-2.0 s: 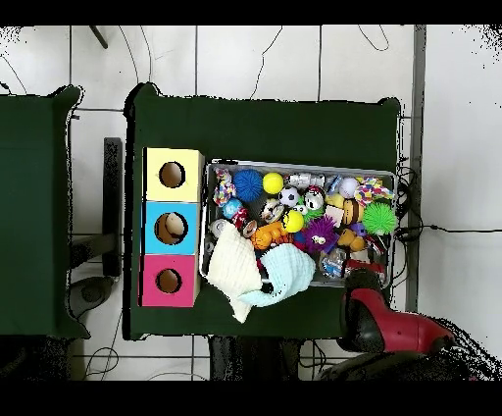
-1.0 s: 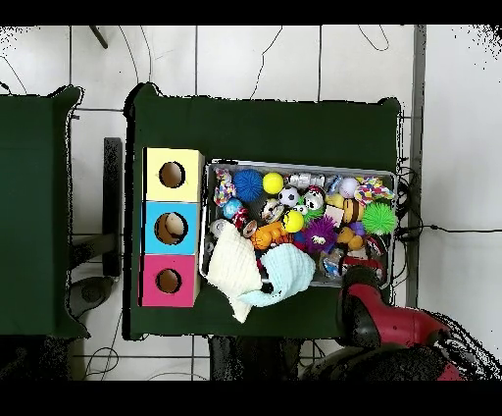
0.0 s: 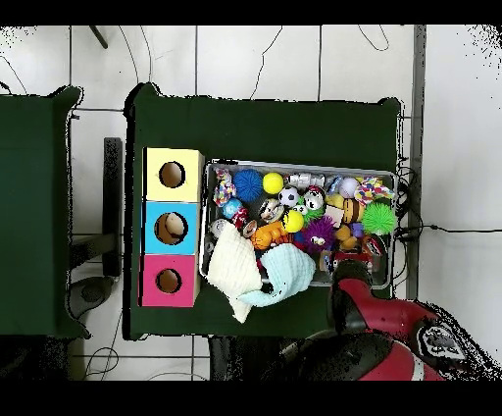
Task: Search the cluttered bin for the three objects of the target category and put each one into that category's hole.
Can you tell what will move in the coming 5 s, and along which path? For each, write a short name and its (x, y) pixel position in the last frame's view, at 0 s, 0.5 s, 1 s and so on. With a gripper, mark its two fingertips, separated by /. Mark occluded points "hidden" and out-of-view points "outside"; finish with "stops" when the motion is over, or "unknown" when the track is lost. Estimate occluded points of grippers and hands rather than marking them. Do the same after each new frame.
tan plush animal: (345, 237) (344, 237) (345, 238) (347, 239) (352, 239) (352, 242) (351, 246) (346, 251) (336, 247) (321, 239) (302, 236)
gripper: (345, 240)/(360, 240) (352, 239)/(357, 239) (356, 239)/(356, 239) (359, 240)/(359, 240) (366, 242)/(366, 242) (365, 246)/(365, 246) (366, 252)/(366, 252) (363, 258)/(363, 258) (350, 253)/(350, 253) (338, 245)/(338, 245) (318, 241)/(318, 241)

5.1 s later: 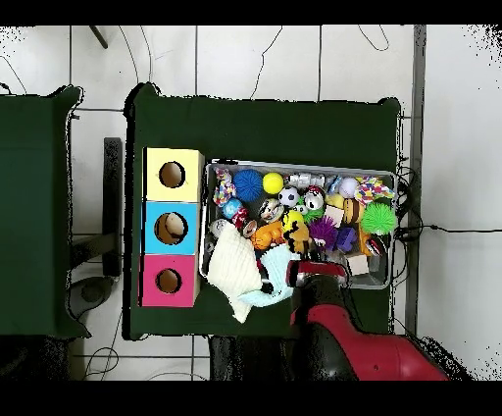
tan plush animal: (298, 235) (270, 232) (250, 229) (253, 226) (247, 222) (235, 228) (224, 235) (202, 249) (194, 259) (200, 262) (202, 262)
gripper: (312, 241)/(312, 241) (284, 237)/(284, 237) (266, 233)/(266, 233) (269, 230)/(269, 230) (260, 226)/(260, 226) (249, 230)/(249, 230) (236, 241)/(236, 241) (215, 254)/(215, 254) (208, 264)/(208, 264) (213, 266)/(213, 266) (215, 267)/(215, 267)

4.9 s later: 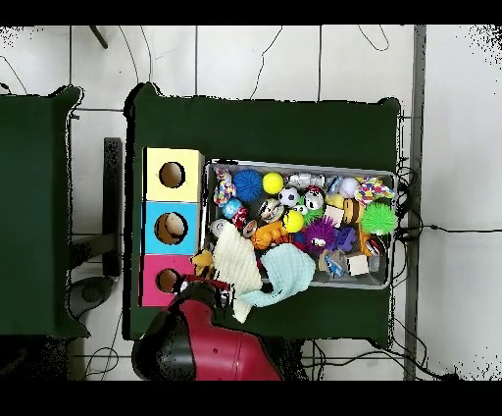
tan plush animal: (203, 263) (195, 258) (189, 263) (182, 266) (186, 266) (189, 266) (182, 267) (170, 267) (162, 269) (160, 272) (159, 274)
gripper: (216, 268)/(216, 268) (209, 264)/(209, 264) (203, 267)/(203, 267) (196, 271)/(196, 271) (200, 270)/(200, 270) (204, 272)/(204, 272) (198, 271)/(198, 271) (181, 272)/(181, 272) (176, 274)/(176, 274) (174, 277)/(174, 277) (173, 280)/(173, 280)

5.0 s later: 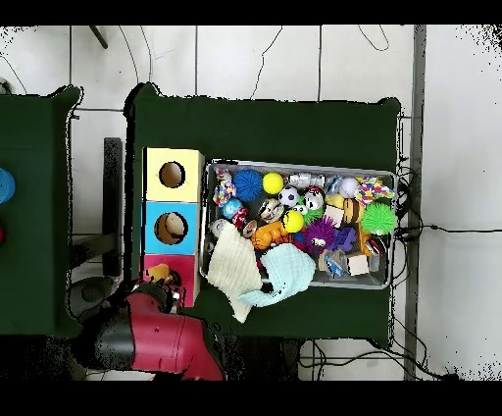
tan plush animal: (159, 274) (161, 281) (162, 286) (165, 288) (168, 288) (170, 286) stops
gripper: (173, 280)/(173, 280) (174, 287)/(174, 287) (177, 293)/(177, 293) (179, 293)/(179, 293) (183, 294)/(183, 294) (187, 290)/(187, 290) (189, 288)/(189, 288) (187, 288)/(194, 289) (184, 287)/(200, 290) (186, 287)/(202, 290) (194, 291)/(210, 295)

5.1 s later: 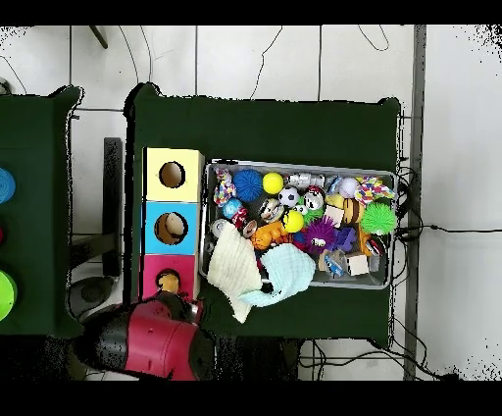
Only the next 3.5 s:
gripper: (196, 294)/(211, 298) (192, 285)/(208, 291) (207, 283)/(224, 292) (293, 288)/(309, 299) (299, 297)/(314, 308) (283, 294)/(299, 304) (312, 322)/(326, 333) (289, 356)/(303, 363)

